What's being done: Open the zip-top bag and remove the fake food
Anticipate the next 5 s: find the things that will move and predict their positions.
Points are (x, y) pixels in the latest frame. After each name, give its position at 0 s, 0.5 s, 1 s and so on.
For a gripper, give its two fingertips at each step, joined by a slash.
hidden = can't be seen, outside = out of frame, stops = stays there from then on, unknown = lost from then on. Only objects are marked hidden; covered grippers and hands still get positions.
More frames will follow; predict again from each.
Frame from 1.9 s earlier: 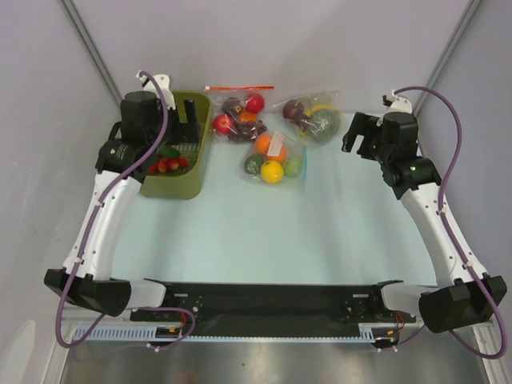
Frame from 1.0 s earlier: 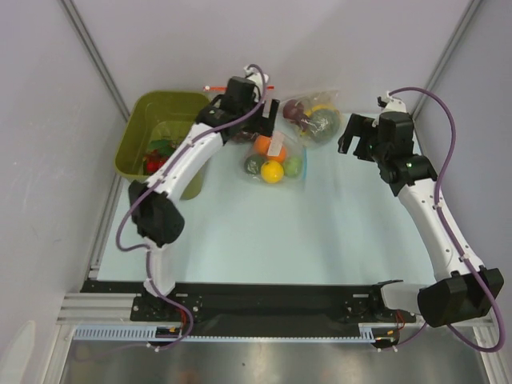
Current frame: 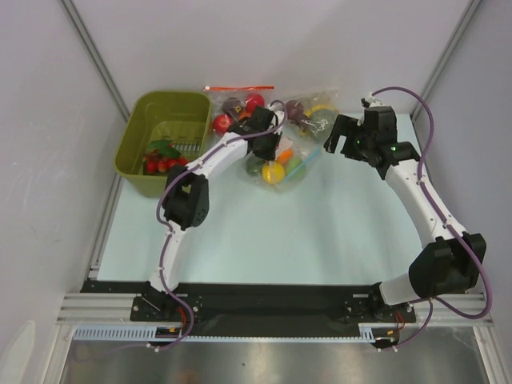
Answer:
clear zip-top bag with blue zipper and fake fruit: (278, 162) (277, 172) (275, 178) (275, 172) (289, 177) (285, 195) (284, 202) (282, 201) (283, 186) (283, 188) (281, 191)
yellow fake lemon: (274, 173) (271, 188) (270, 196) (271, 193) (291, 203) (293, 224) (290, 229) (290, 225) (292, 206) (293, 209) (284, 206)
robot's left gripper: (274, 159)/(274, 159) (272, 174)/(272, 174) (271, 182)/(271, 182) (257, 174)/(277, 180) (257, 149)/(271, 160) (274, 149)/(279, 160) (285, 162)/(282, 162) (284, 169)/(284, 169) (275, 150)/(275, 150) (277, 160)/(277, 160) (280, 168)/(280, 168)
robot's right gripper: (326, 145)/(352, 152) (313, 165)/(332, 175) (300, 175)/(310, 179) (294, 162)/(294, 162) (293, 156)/(293, 156) (295, 173)/(295, 173) (285, 179)/(285, 179) (280, 173)/(280, 173) (288, 163)/(288, 163) (298, 162)/(298, 163) (311, 146)/(304, 158)

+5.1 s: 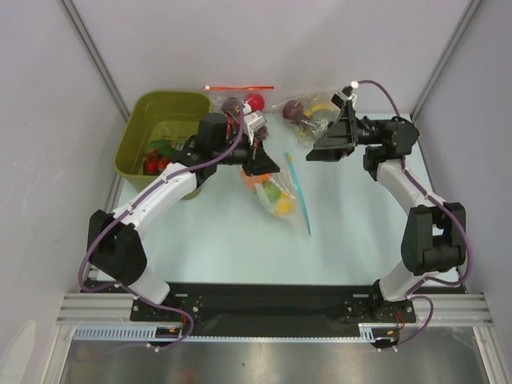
yellow fake lemon: (282, 205) (283, 218) (282, 214) (281, 211) (282, 211) (282, 211) (282, 210) (281, 204) (278, 206) (280, 207) (285, 204)
robot's left gripper: (280, 169)/(280, 169) (279, 171)/(279, 171) (279, 167)/(279, 167) (279, 165)/(279, 165) (280, 165)/(280, 165) (280, 165)/(280, 165) (280, 164)/(280, 164) (281, 160)/(281, 160) (277, 155)/(283, 161) (283, 152)/(288, 160) (292, 158)/(296, 166)
robot's right gripper: (314, 145)/(306, 156) (328, 94)/(319, 92) (321, 47)/(334, 52) (288, 154)/(302, 153) (280, 151)/(287, 149) (280, 152)/(284, 151) (283, 153)/(283, 153) (287, 161)/(287, 161) (289, 162)/(289, 162) (294, 159)/(294, 159) (294, 157)/(294, 157)

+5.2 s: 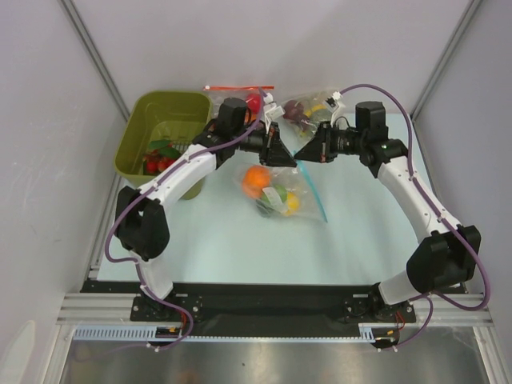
clear zip-top bag with blue zipper and fake fruit: (280, 190) (280, 190) (280, 187) (280, 183) (281, 180) (279, 179) (275, 179) (270, 178) stops
yellow fake lemon: (288, 203) (288, 202) (288, 202) (290, 201) (293, 200) (292, 198) (289, 195) (286, 193) (285, 197) stops
robot's left gripper: (296, 162)/(296, 164) (297, 162)/(297, 162) (296, 159)/(296, 159) (291, 154)/(291, 154) (279, 145)/(279, 145) (269, 143)/(269, 143) (257, 143)/(257, 143) (246, 146)/(246, 146) (251, 146)/(251, 146) (257, 148)/(257, 148) (257, 149)/(257, 149)
robot's right gripper: (295, 156)/(295, 156) (297, 156)/(297, 156) (299, 158)/(299, 158) (300, 164)/(300, 164) (301, 170)/(301, 170) (302, 172)/(302, 172) (303, 174)/(303, 174) (304, 178)/(304, 178) (298, 169)/(307, 167) (286, 165)/(296, 163) (279, 167)/(289, 165)

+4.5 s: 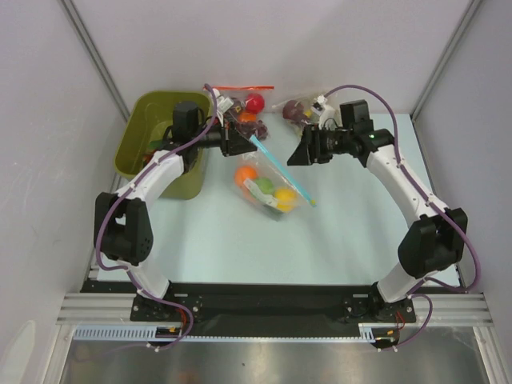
robot's right gripper: (288, 163)/(298, 162) (278, 168)/(289, 166) (284, 166)/(295, 165) (283, 169)/(294, 168) (280, 171)/(290, 170) (280, 168)/(289, 166) (278, 168)/(288, 167) (270, 173)/(279, 171) (267, 171)/(267, 171) (268, 163)/(268, 163) (271, 161)/(277, 160)

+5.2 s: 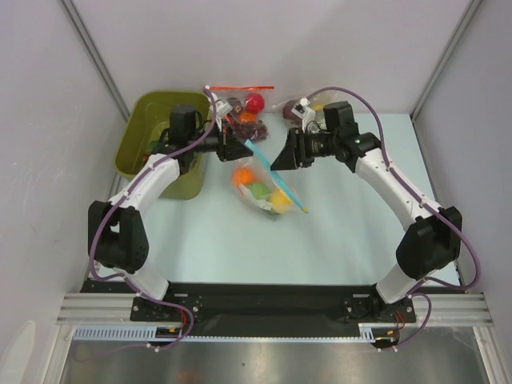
clear zip-top bag with blue zipper and fake fruit: (265, 182) (265, 182) (268, 173) (265, 180) stops
robot's left gripper: (253, 152)/(253, 153) (252, 152)/(253, 153) (238, 134)/(247, 138) (249, 160)/(262, 158) (250, 163)/(263, 160) (251, 169)/(262, 166) (253, 170)/(262, 167) (255, 169)/(260, 168) stops
robot's right gripper: (271, 168)/(277, 166) (268, 177)/(273, 176) (270, 166)/(270, 166) (263, 169)/(263, 169) (261, 171)/(262, 171) (263, 173)/(276, 168) (266, 178)/(278, 174) (263, 184)/(275, 179) (267, 180)/(279, 177) (265, 173)/(277, 171) (268, 175)/(268, 175)

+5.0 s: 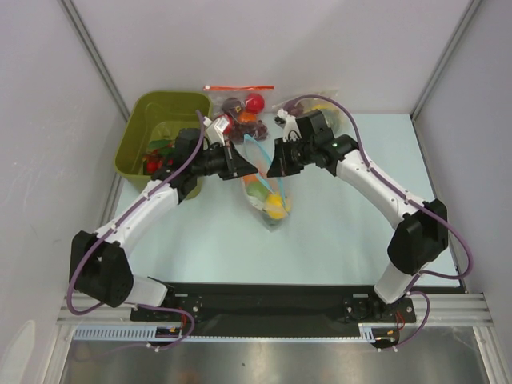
clear zip-top bag with blue zipper and fake fruit: (266, 183) (273, 174) (276, 177) (278, 179) (281, 181) (287, 184) (294, 185) (296, 186) (295, 186) (294, 185) (296, 182)
yellow fake lemon: (277, 206) (286, 196) (291, 197) (293, 197) (295, 198) (300, 198) (305, 195) (305, 194) (302, 187) (301, 166) (255, 125)
robot's left gripper: (257, 170)/(257, 170) (244, 161)/(244, 161) (237, 161)/(252, 166) (267, 159)/(279, 167) (289, 181)/(298, 192) (293, 186)/(304, 199) (304, 191)/(310, 198) (301, 190)/(310, 199) (295, 181)/(304, 190) (293, 161)/(303, 167) (249, 121)/(261, 124)
robot's right gripper: (269, 174)/(269, 174) (300, 158)/(300, 158) (287, 170)/(287, 170) (284, 176)/(284, 176) (295, 170)/(295, 170) (306, 174)/(306, 174) (311, 176)/(311, 176) (317, 176)/(317, 176) stops

